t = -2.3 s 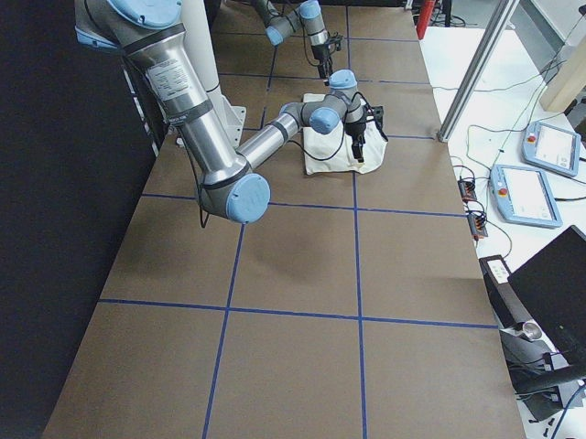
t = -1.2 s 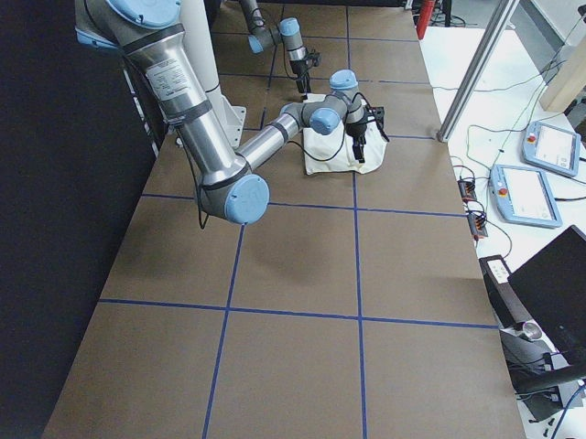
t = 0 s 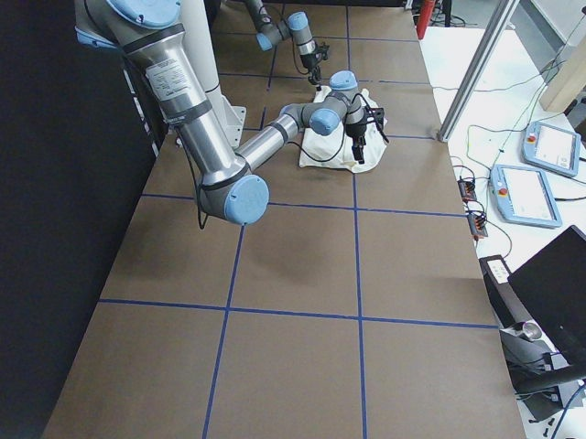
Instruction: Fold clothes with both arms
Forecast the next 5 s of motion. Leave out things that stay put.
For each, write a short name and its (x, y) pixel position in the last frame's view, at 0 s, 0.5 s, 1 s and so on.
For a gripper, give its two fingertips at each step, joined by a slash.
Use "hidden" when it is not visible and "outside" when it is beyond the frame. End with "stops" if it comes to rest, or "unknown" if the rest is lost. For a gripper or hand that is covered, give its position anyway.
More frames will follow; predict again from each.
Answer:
cream-white garment: (343, 132) (353, 129) (363, 126) (370, 123) (370, 123) (370, 123) (370, 123) (370, 123) (369, 123) (366, 124) (355, 129)
robot's left gripper: (318, 93)/(318, 93) (363, 82)/(363, 82) (395, 89)/(395, 89) (397, 78)/(396, 84) (392, 70)/(388, 80) stops
robot's right gripper: (363, 147)/(362, 163) (363, 146)/(362, 163) (363, 142)/(361, 159) (355, 136)/(351, 153) (342, 138)/(336, 150) (341, 142)/(335, 152) (341, 144)/(336, 154) (339, 147)/(335, 155) (337, 149)/(337, 150) (326, 145)/(326, 145) (306, 148)/(305, 151)

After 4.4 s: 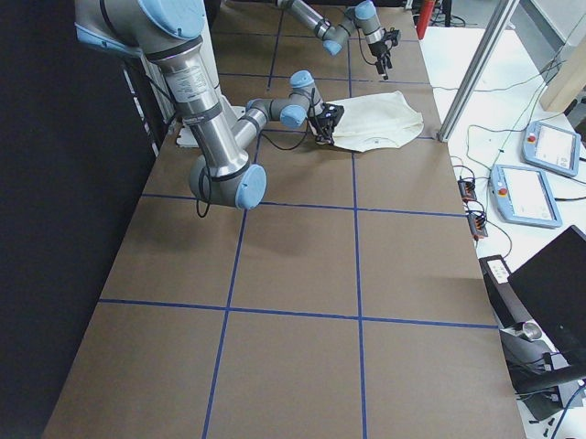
cream-white garment: (369, 123) (357, 128) (350, 131) stops
robot's right gripper: (332, 145)/(332, 146) (308, 148)/(307, 149) (304, 139)/(302, 149) (301, 125)/(305, 138) (300, 124)/(308, 133) (297, 125)/(305, 132) (293, 126)/(301, 132) stops

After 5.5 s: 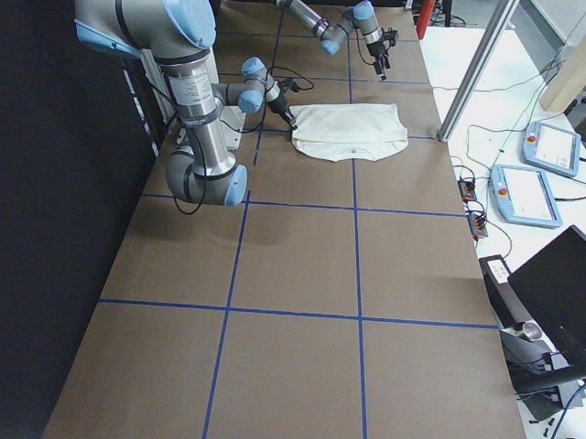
robot's left gripper: (389, 71)/(384, 81) (388, 71)/(384, 81) (388, 71)/(384, 82) (387, 72)/(383, 83) (386, 74)/(382, 84) (386, 75)/(381, 84) (385, 75)/(381, 85) (385, 75)/(381, 85) (384, 76)/(380, 85) (381, 77)/(377, 86) (358, 86)/(357, 93)
robot's right gripper: (295, 128)/(296, 130) (295, 129)/(295, 130) (296, 130)/(296, 130) (294, 144)/(294, 144) (293, 146)/(294, 149) (303, 136)/(307, 148) (320, 133)/(325, 145) (322, 140)/(327, 151) (328, 149)/(335, 160) (339, 154)/(346, 166) (333, 141)/(335, 159)

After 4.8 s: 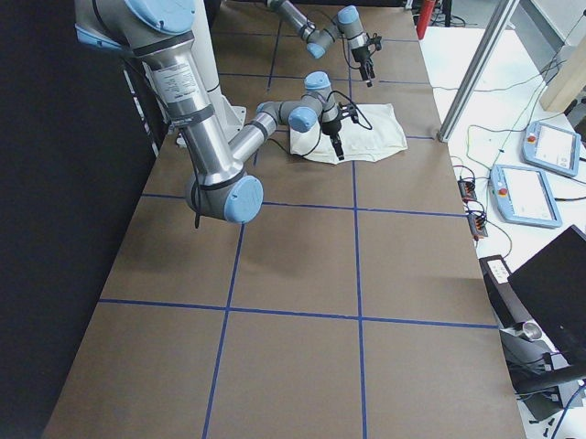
robot's left gripper: (371, 81)/(368, 89) (334, 91)/(334, 94) (304, 103)/(307, 104) (297, 109)/(301, 111) (292, 112)/(296, 114) stops
robot's right gripper: (336, 144)/(340, 159) (331, 137)/(328, 158) (330, 133)/(324, 154) (331, 135)/(325, 155) (331, 135)/(325, 156) (331, 135)/(325, 156) (331, 136)/(325, 157) (330, 132)/(322, 152) (319, 133)/(310, 149) (314, 145)/(306, 159) (312, 148)/(305, 160)

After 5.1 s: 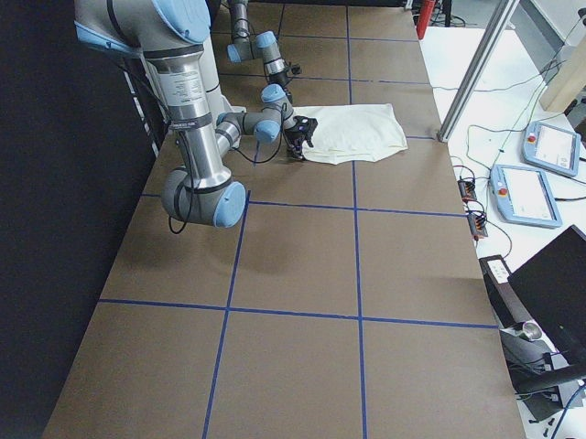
cream-white garment: (348, 134) (348, 133) (342, 129) (334, 126) (321, 126) (308, 125) (310, 126) stops
robot's left gripper: (292, 115)/(292, 115) (292, 115)/(292, 115) (291, 112)/(291, 112) (281, 85)/(281, 85) (273, 62)/(273, 62) (292, 75)/(292, 75) (313, 90)/(313, 90) (319, 97)/(319, 97) (320, 99)/(320, 99) (325, 90)/(326, 96) (332, 81)/(332, 89)
robot's right gripper: (312, 148)/(305, 160) (310, 152)/(308, 155) (310, 148)/(310, 148) (293, 122)/(293, 123) (274, 109)/(274, 109) (296, 120)/(296, 121) (319, 136)/(319, 137) (324, 142)/(324, 142) (328, 141)/(325, 145) (334, 130)/(328, 142) (325, 115)/(318, 131)

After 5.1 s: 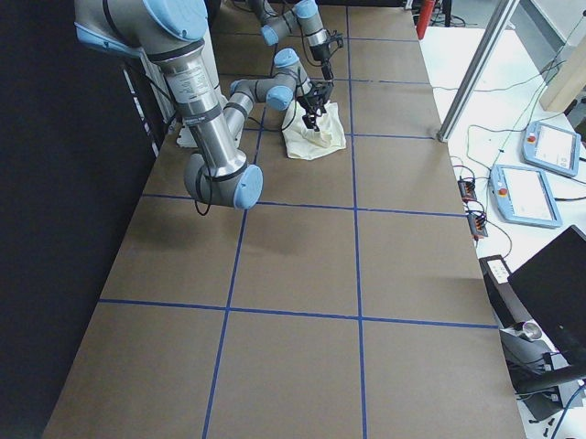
robot's left gripper: (332, 80)/(332, 89) (332, 80)/(332, 88) (332, 81)/(332, 89) (331, 82)/(331, 90) (331, 83)/(331, 91) (318, 91)/(314, 96) (306, 99)/(296, 102) (311, 101)/(298, 105) (312, 109)/(300, 114) (311, 112)/(299, 116) (307, 113)/(293, 115)
robot's right gripper: (323, 115)/(317, 132) (324, 127)/(319, 139) (327, 134)/(325, 139) (338, 144)/(338, 144) (351, 141)/(349, 146) (360, 125)/(357, 141) stops

